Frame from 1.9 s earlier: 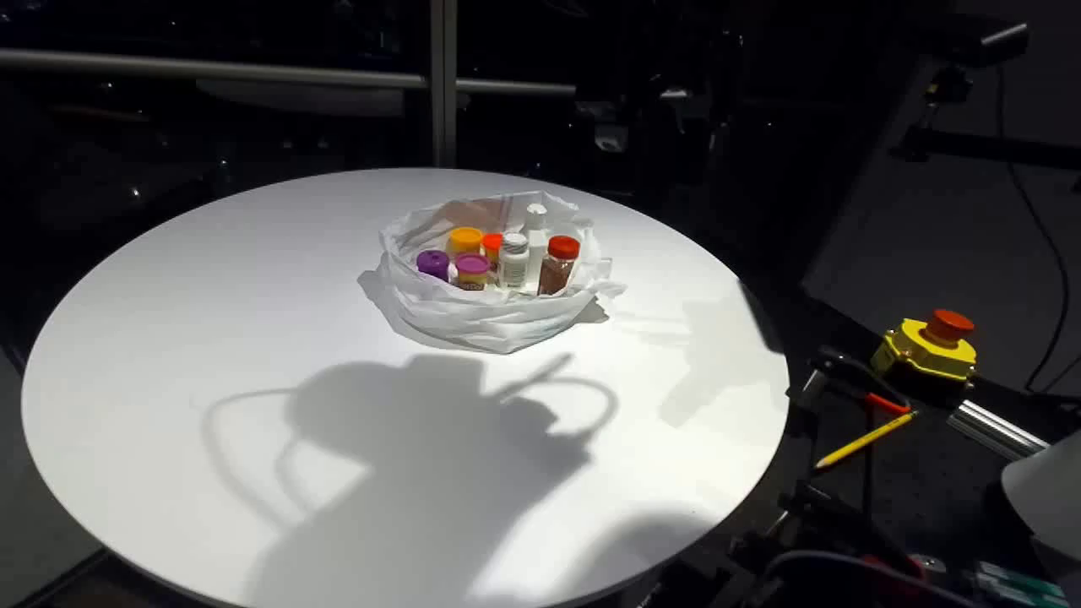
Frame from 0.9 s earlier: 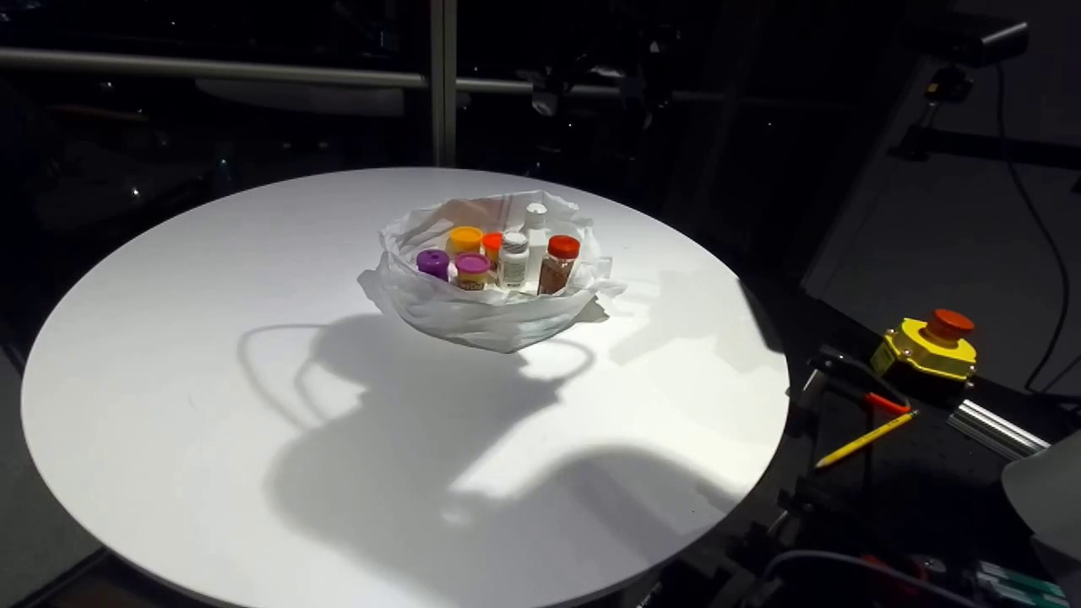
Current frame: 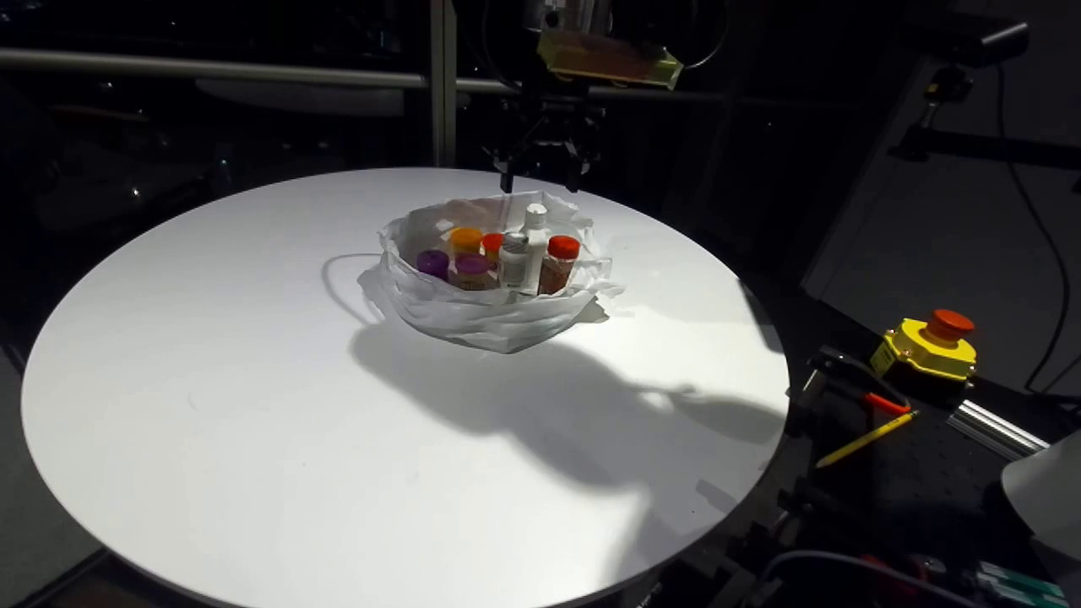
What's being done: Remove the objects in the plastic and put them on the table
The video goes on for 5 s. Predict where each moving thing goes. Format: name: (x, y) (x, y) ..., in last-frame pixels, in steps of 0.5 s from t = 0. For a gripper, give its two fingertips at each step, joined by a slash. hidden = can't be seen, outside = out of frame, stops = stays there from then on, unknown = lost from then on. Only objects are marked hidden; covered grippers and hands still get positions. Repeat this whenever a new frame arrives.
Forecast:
tall white bottle with red label: (532, 241) (532, 241) (532, 241) (532, 241) (530, 241) (522, 186) (581, 177) (629, 193) (636, 259) (646, 264) (644, 265)
gripper: (570, 189)/(510, 191) (567, 192)/(511, 193) (566, 202)/(512, 204) (553, 220)/(520, 221) (546, 219)/(525, 219) (540, 160)/(517, 159) (612, 113)/(585, 107) (655, 168)/(632, 160) (659, 246)/(637, 242) (667, 243)/(640, 239) (672, 217)/(616, 205)

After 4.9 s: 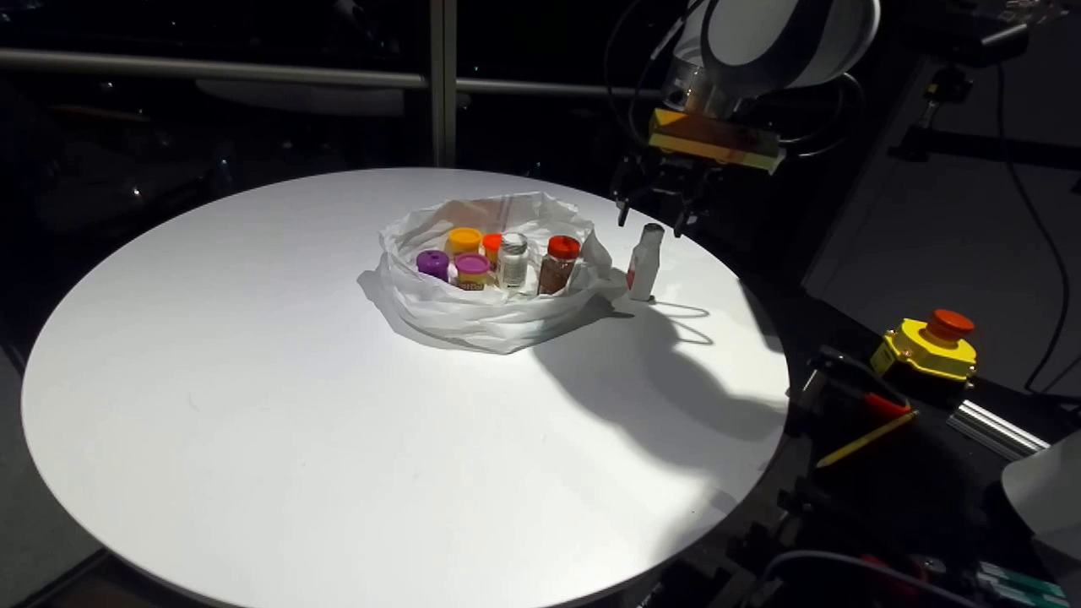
spice jar with red cap: (557, 272) (557, 272) (557, 272) (557, 272) (557, 272) (556, 272) (554, 273) (540, 260) (541, 228) (584, 239) (618, 286)
gripper: (673, 234)/(623, 225) (640, 155)/(578, 143) (598, 179)/(537, 186) (584, 211)/(531, 226) (582, 229)/(533, 243) (583, 242)/(537, 257) (566, 248)/(541, 256) (557, 240)/(531, 248) (549, 185)/(514, 184) (613, 203)/(576, 195) (636, 265)/(603, 263)

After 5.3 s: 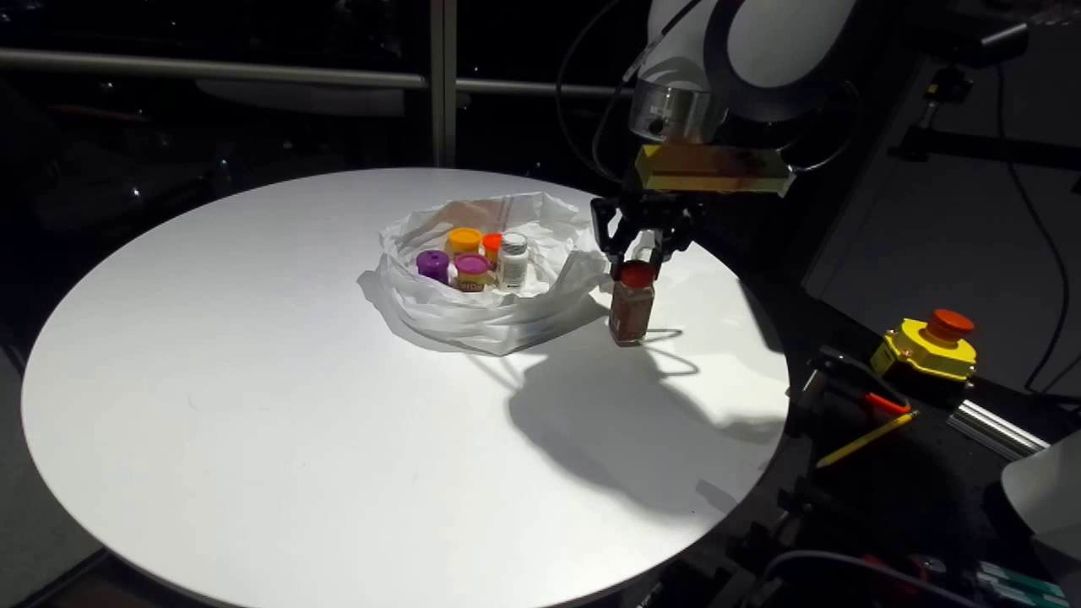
small white pill bottle: (512, 260) (512, 260) (512, 260) (512, 260) (512, 260) (513, 260) (515, 256) (516, 234) (536, 249) (572, 322) (585, 352)
gripper: (648, 276)/(616, 277) (654, 270)/(606, 273) (614, 207)/(550, 206) (558, 222)/(499, 226) (535, 234)/(481, 242) (532, 241)/(492, 246) (530, 245)/(503, 247) (526, 211)/(497, 210) (553, 218)/(519, 219) (590, 299)/(557, 305) (609, 330)/(564, 341)

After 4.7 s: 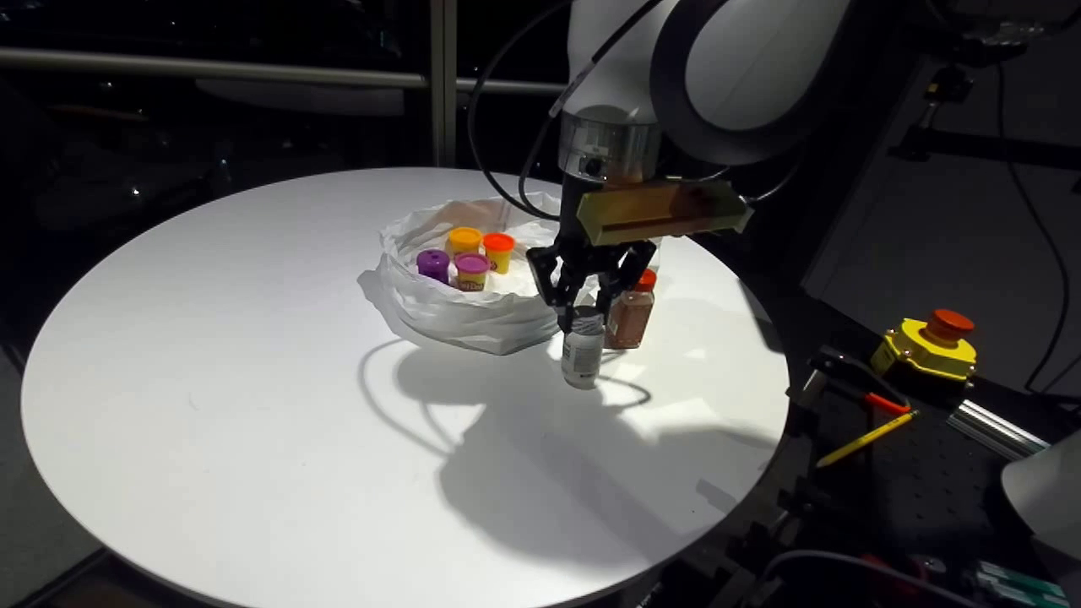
Play-Doh tub with magenta lid: (473, 275) (473, 275) (473, 275) (473, 275) (473, 275) (473, 274) (470, 273) (461, 296) (452, 318) (451, 347) (455, 367)
gripper: (597, 321)/(566, 328) (603, 305)/(540, 316) (538, 223)/(472, 227) (517, 264)/(461, 276) (493, 267)/(439, 281) (490, 267)/(443, 281) (485, 270)/(457, 278) (466, 250)/(434, 258) (443, 265)/(401, 277) (472, 345)/(434, 360) (475, 360)/(422, 378)

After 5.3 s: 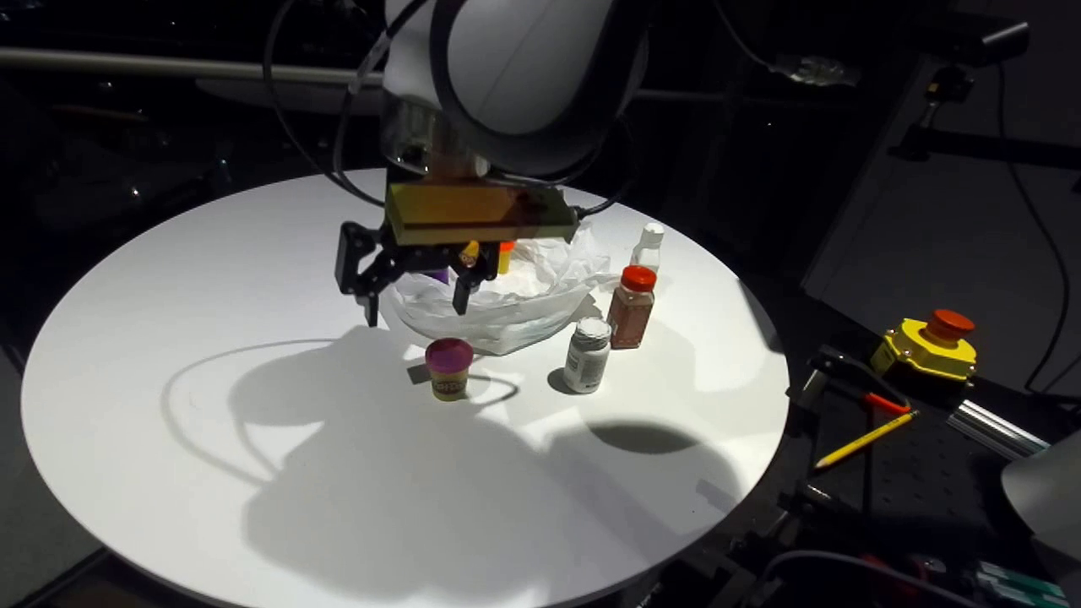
gripper: (456, 312)/(377, 325) (480, 224)/(408, 215) (512, 258)/(452, 256) (515, 267)/(458, 274) (515, 272)/(460, 281) (505, 284)/(448, 293) (509, 282)/(452, 291) (518, 261)/(464, 272) (522, 240)/(470, 252) (528, 244)/(479, 256) (514, 251)/(485, 257)

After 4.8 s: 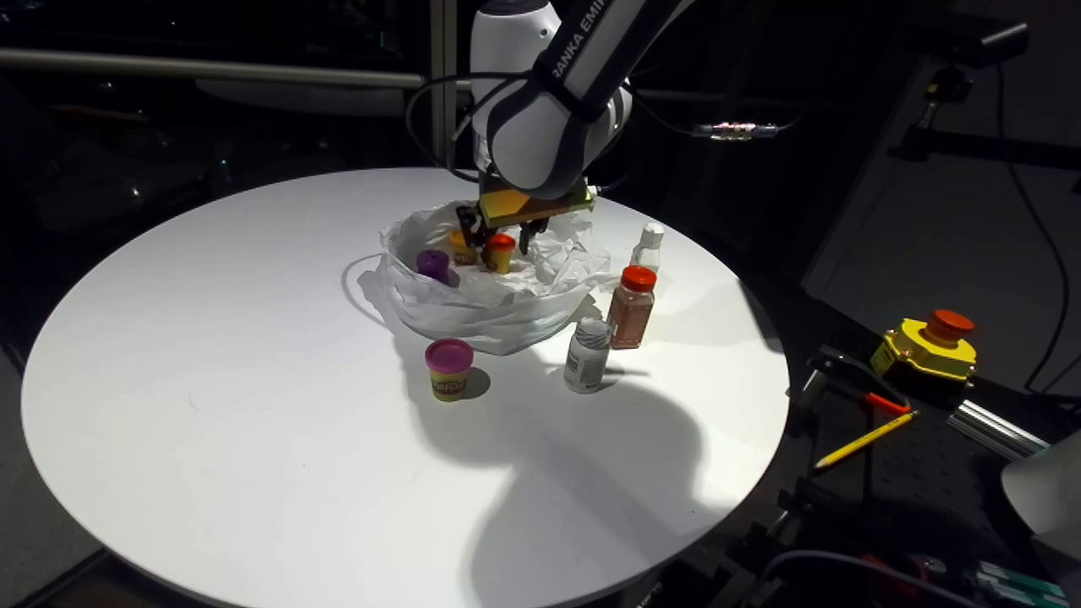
Play-Doh tub with red lid: (498, 253) (497, 252) (494, 233) (511, 250) (518, 300) (521, 356) (521, 376) stops
gripper: (522, 250)/(485, 258) (512, 249)/(484, 256) (512, 225)/(480, 235) (530, 229)/(492, 247) (559, 311)/(526, 335) (545, 359)/(515, 385) (529, 346)/(483, 390) (514, 277)/(453, 310) (515, 233)/(452, 252) (495, 245)/(435, 264) (473, 251)/(413, 267)

